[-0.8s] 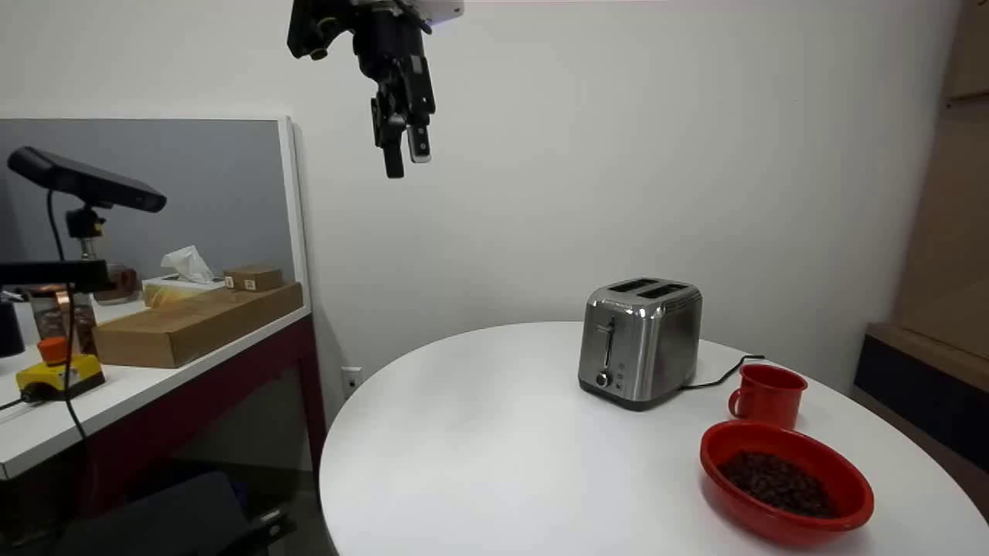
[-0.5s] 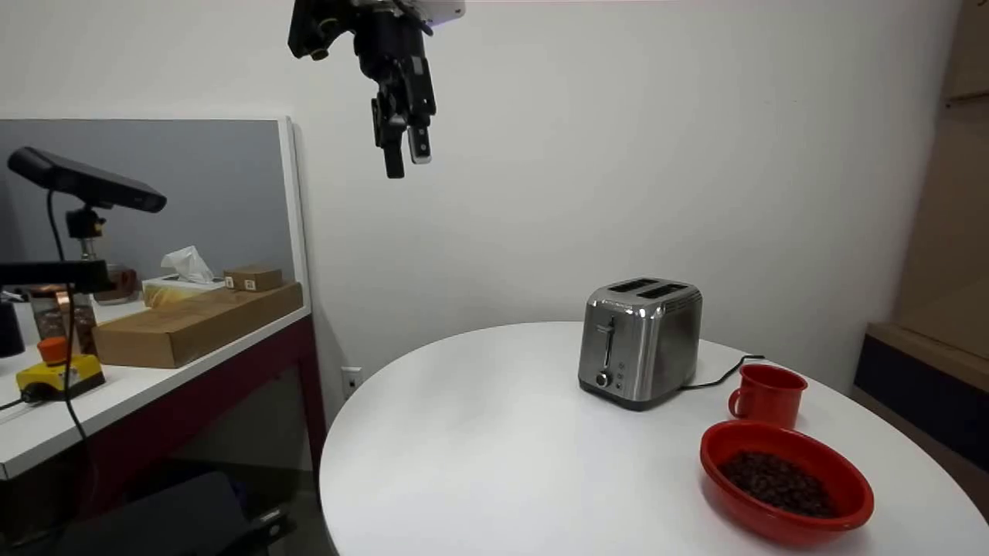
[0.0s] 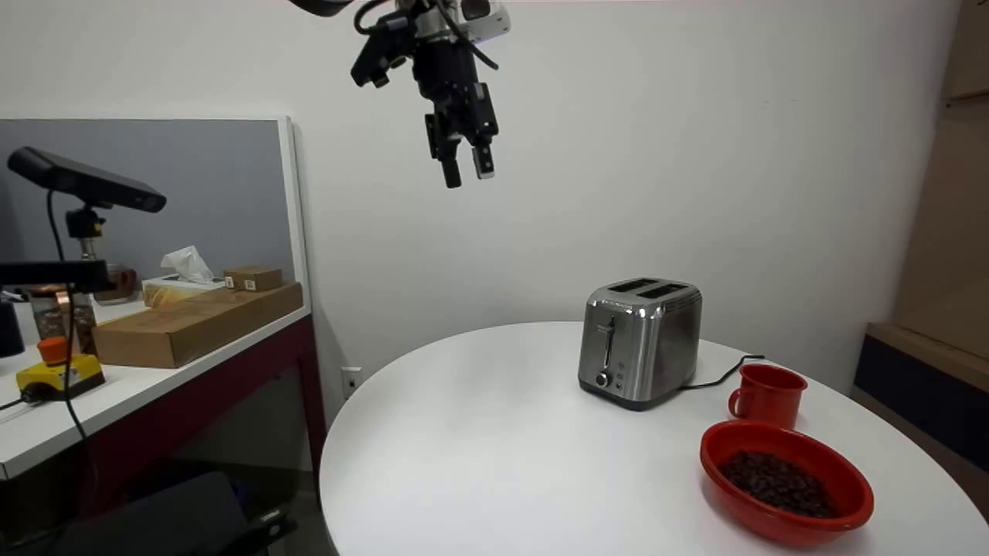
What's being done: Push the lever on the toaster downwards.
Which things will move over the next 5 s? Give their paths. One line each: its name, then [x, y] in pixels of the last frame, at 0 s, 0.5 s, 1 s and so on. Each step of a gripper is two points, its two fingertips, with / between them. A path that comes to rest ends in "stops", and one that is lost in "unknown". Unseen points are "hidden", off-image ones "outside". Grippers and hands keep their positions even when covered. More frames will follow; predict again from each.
toaster lever: [603, 327] [603, 327] [603, 327] [603, 327] [603, 327] [603, 327] [603, 328] [603, 332] [601, 357] stops
gripper: [488, 179]/[460, 188] [568, 205]/[531, 214] [606, 237]/[578, 239] [615, 259]/[610, 259] [614, 292]/[613, 292] [609, 309]/[608, 309] [612, 317]/[611, 317] [611, 331]/[611, 331] [609, 357]/[609, 357] [609, 367]/[609, 366] [609, 367]/[608, 366]

